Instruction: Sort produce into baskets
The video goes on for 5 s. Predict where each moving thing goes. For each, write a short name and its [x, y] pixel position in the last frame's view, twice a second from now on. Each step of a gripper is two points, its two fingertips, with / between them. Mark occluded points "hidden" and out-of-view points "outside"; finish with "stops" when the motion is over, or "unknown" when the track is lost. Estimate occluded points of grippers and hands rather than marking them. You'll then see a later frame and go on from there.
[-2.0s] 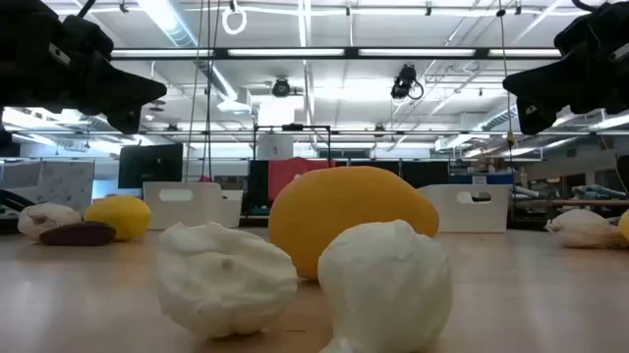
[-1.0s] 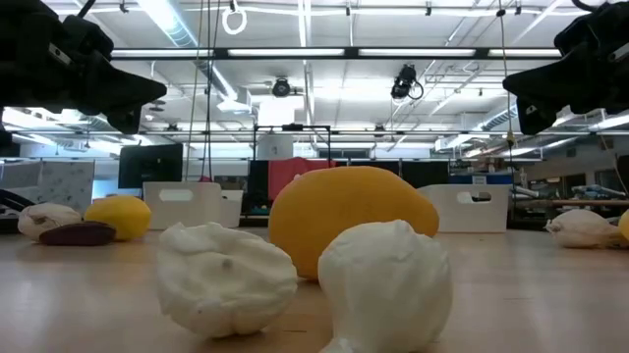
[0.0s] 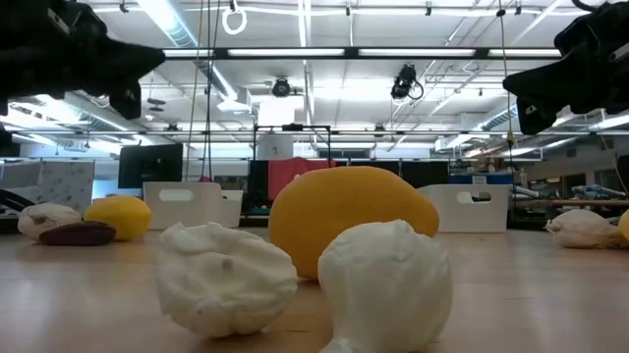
yellow lemon: [118, 218] [118, 218] [118, 218] [118, 218] [118, 218] [118, 218] [118, 218] [124, 217] [140, 216] [162, 198] [184, 176]
robot's left gripper: [165, 58]/[164, 55] [156, 14]/[154, 11] [176, 29]/[175, 26] [208, 13]/[206, 0] outside [188, 105]/[189, 86] [148, 168]/[143, 157] [139, 208]/[119, 200] [134, 231]/[117, 229] [165, 202]/[161, 196] [199, 162]/[206, 159]
robot's right gripper: [506, 84]/[502, 87] [506, 84]/[502, 87] [491, 47]/[490, 51] [470, 68]/[470, 73] [432, 15]/[432, 19] [398, 27]/[399, 32] [362, 71]/[370, 92] [349, 79]/[365, 110] [349, 86]/[365, 119] [350, 90]/[365, 116] [350, 94]/[365, 117]

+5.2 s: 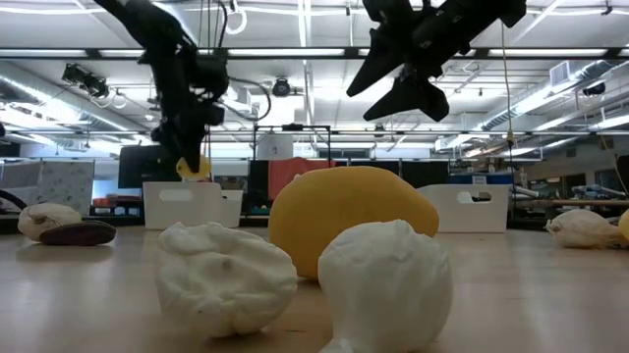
orange-yellow lemon: hidden hidden hidden hidden hidden hidden hidden hidden [402, 191] [345, 147] [274, 143]
robot's left gripper: [187, 176]/[195, 175] [179, 214]/[190, 217] [185, 181]/[198, 182] [239, 122]/[252, 105] [319, 95]/[313, 73] [370, 154]/[356, 145] [383, 186]/[352, 191] [384, 213]/[351, 222] [386, 194]/[378, 192] [328, 157]/[330, 151] [268, 131]/[273, 126]
robot's right gripper: [349, 94]/[366, 118] [349, 96]/[366, 120] [348, 96]/[366, 121] [361, 93]/[376, 117] [431, 121]/[440, 144] [502, 128]/[506, 145] [513, 128]/[524, 145] [503, 123]/[516, 142] [497, 124]/[513, 142] [489, 126]/[507, 141] [479, 127]/[498, 140]

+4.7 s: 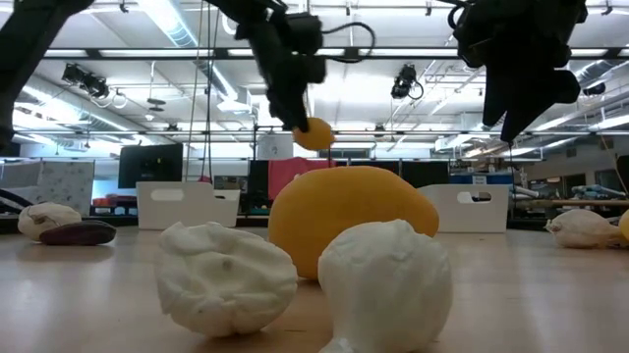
orange-yellow lemon: [313, 134] [248, 148] hidden hidden hidden hidden hidden hidden hidden hidden hidden
robot's left gripper: [302, 139]/[304, 133] [238, 151]/[245, 147] [187, 198]/[199, 198] [176, 197]/[189, 199] [182, 178]/[199, 178] [251, 118]/[254, 101] [295, 55]/[288, 26] [362, 65]/[362, 17] [373, 111]/[368, 57] [359, 164]/[349, 101] [358, 212]/[348, 186]
robot's right gripper: [488, 125]/[505, 141] [474, 128]/[493, 141] [466, 130]/[486, 142] [450, 125]/[471, 140] [435, 116]/[459, 135] [371, 46]/[390, 80] [399, 45]/[416, 75] [487, 65]/[493, 92] [536, 41]/[535, 77] [573, 28]/[565, 69] [574, 71]/[567, 101]

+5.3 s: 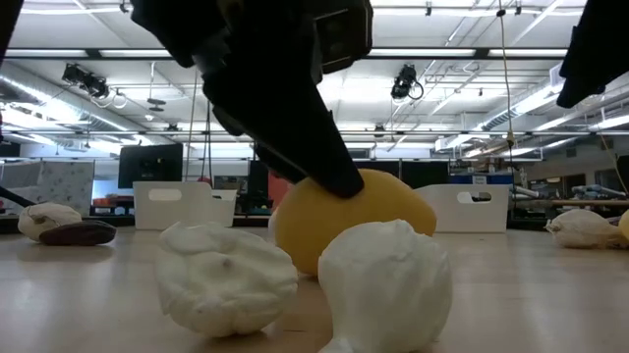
orange-yellow lemon: [354, 224] [361, 162] [325, 139] [256, 155] [216, 179] hidden hidden hidden hidden hidden hidden
robot's left gripper: [356, 213]/[354, 195] [372, 140]/[381, 114] [329, 154]/[337, 145] [261, 139]/[267, 133] [203, 185]/[212, 185] [196, 185]/[209, 188] [208, 124]/[216, 117] [141, 71]/[132, 39] outside/[27, 7] outside outside
robot's right gripper: [566, 78]/[563, 106] [551, 80]/[554, 106] [538, 106]/[566, 125] [495, 118]/[529, 132] [459, 118]/[489, 132] [445, 117]/[475, 132] [450, 119]/[476, 134] [442, 120]/[465, 132] stops

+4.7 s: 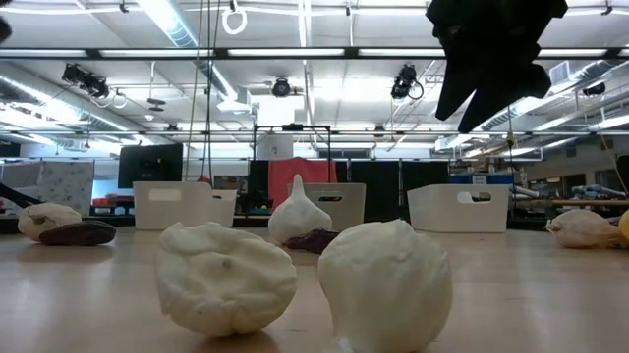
round orange: hidden hidden hidden hidden [30, 147] [102, 159] [173, 171] [191, 183] [181, 190] hidden hidden
robot's left gripper: outside outside outside outside [56, 143]/[92, 127] [164, 149]/[185, 141] [193, 179]/[211, 176] [189, 190]/[204, 190] [195, 190]/[215, 190] [202, 195]/[224, 194] [197, 192]/[222, 192]
robot's right gripper: [441, 119]/[463, 132] [444, 119]/[465, 133] [444, 119]/[465, 133] [444, 120]/[465, 133] [441, 118]/[466, 134] [436, 120]/[464, 136] [429, 127]/[460, 143] [422, 132]/[454, 146] stops

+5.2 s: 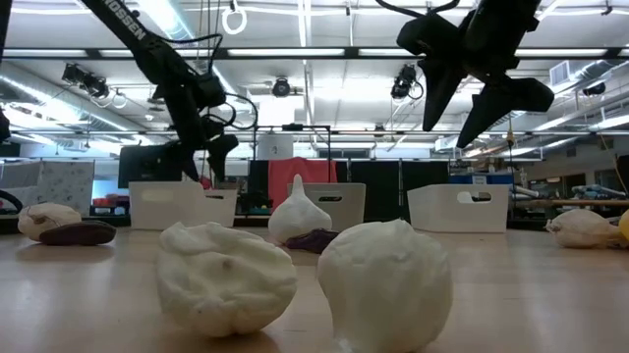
yellow lemon: [625, 227] [625, 227] [625, 227] [623, 226] [559, 198] [497, 170] [439, 144] [381, 117] [338, 120] [248, 151] [198, 177]
robot's left gripper: [198, 182]/[222, 182] [243, 132]/[262, 116] [291, 112]/[308, 88] [301, 103]/[317, 71] [307, 94]/[321, 55] [341, 125]/[360, 67] [373, 127]/[388, 65] [372, 127]/[383, 87] [349, 129]/[356, 105] [244, 158]/[254, 148] [192, 181]/[205, 180]
robot's right gripper: [428, 130]/[461, 147] [571, 121]/[600, 141] [614, 158]/outside outside [568, 203]/[594, 216] [440, 139]/[453, 156] [383, 119]/[395, 134] [365, 104]/[377, 121] [371, 111]/[391, 145] [409, 157]/[433, 182] [400, 162]/[427, 185]

